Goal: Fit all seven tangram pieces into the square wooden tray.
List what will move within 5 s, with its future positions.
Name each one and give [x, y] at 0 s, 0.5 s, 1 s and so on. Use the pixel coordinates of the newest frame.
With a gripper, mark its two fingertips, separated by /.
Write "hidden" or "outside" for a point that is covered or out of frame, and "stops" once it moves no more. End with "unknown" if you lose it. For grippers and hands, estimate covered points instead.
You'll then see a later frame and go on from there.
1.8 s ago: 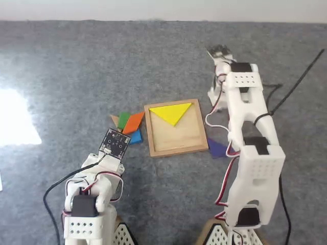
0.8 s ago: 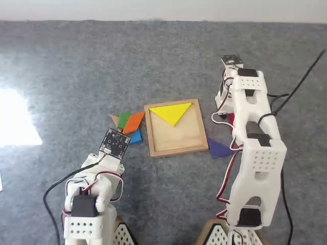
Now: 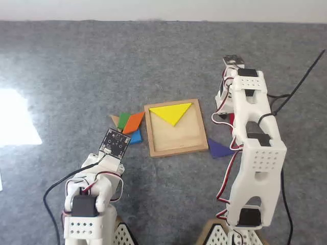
right gripper: [229, 114]/[246, 112] [229, 114]/[246, 112] [229, 114]/[245, 111] [229, 114]/[244, 110] [228, 114]/[243, 111] [228, 113]/[244, 111] [228, 114]/[244, 111] [228, 114]/[244, 112] [228, 113]/[244, 111] [227, 110]/[243, 108] [225, 105]/[242, 103]

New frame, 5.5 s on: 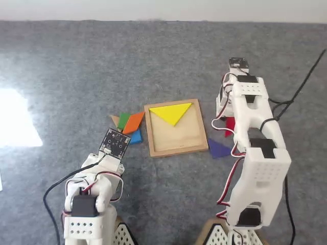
large red triangle: [235, 119] [232, 127] [228, 134] [227, 137] [225, 138] [226, 139] [228, 139] [229, 133] [230, 126] [232, 121] [232, 115]
dark purple triangle: [218, 149] [219, 157] [219, 165] [220, 168] stops
right gripper: [227, 117]/[244, 116] [229, 116]/[246, 116] [232, 116]/[247, 116] [225, 117]/[241, 116] [218, 128]/[235, 131] [217, 136]/[234, 141] [220, 135]/[236, 140] [222, 131]/[237, 134] [222, 126]/[238, 128] [223, 122]/[240, 121] [226, 119]/[242, 118]

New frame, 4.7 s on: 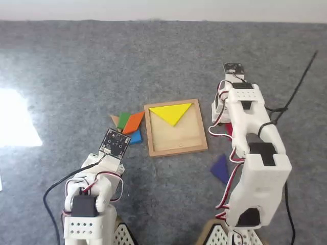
large red triangle: [232, 119] [231, 112] [229, 108] [230, 107] [236, 107] [239, 107] [237, 106] [234, 103] [231, 101] hidden hidden
right gripper: [224, 120]/[240, 119] [226, 118]/[241, 117] [224, 115]/[240, 113] [222, 110]/[239, 107] [227, 106]/[243, 104] [232, 107]/[248, 105] [232, 108]/[247, 106] [229, 108]/[244, 105] [226, 108]/[241, 104] [224, 107]/[239, 102] [222, 106]/[236, 100]

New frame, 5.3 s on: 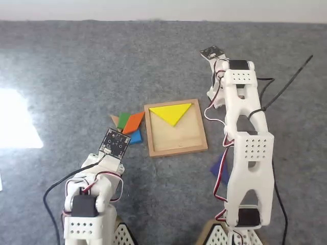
large red triangle: hidden [230, 106] [230, 109] hidden [232, 112] stops
right gripper: [221, 105]/[235, 99] [223, 106]/[237, 100] [213, 102]/[227, 96] [215, 113]/[230, 107] [222, 118]/[237, 111] [224, 117]/[238, 109] [221, 114]/[234, 107] [210, 112]/[224, 105] [212, 113]/[225, 106] [221, 115]/[234, 108] [226, 116]/[240, 109]

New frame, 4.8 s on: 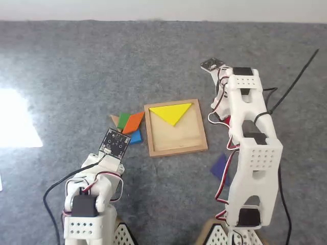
large red triangle: [232, 114] [232, 115] [233, 116] [233, 118] [233, 118] [232, 118] [209, 119] [174, 121] [159, 129] stops
right gripper: [226, 117]/[240, 110] [225, 115]/[240, 109] [225, 113]/[240, 109] [226, 115]/[243, 113] [225, 117]/[241, 115] [225, 116]/[240, 114] [201, 117]/[216, 114] [166, 121]/[181, 117] [152, 129]/[167, 125] [152, 129]/[167, 125] [154, 126]/[170, 120]

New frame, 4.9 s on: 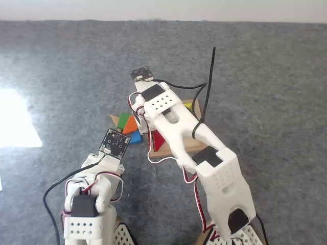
orange parallelogram: [133, 123] [133, 123] [133, 123] [133, 123] [133, 123] [133, 123] [133, 123] [133, 123] [138, 125] stops
left gripper: [104, 164]/[108, 166] [104, 164]/[108, 166] [103, 164]/[108, 166] [101, 160]/[105, 162] [94, 141]/[99, 143] [99, 122]/[106, 125] [109, 120]/[121, 123] [115, 119]/[132, 123] [121, 121]/[137, 124] [123, 121]/[139, 125] [126, 121]/[141, 125]
right gripper: [151, 131]/[167, 126] [177, 118]/[193, 113] [234, 150]/[250, 149] [237, 164]/[253, 163] stops

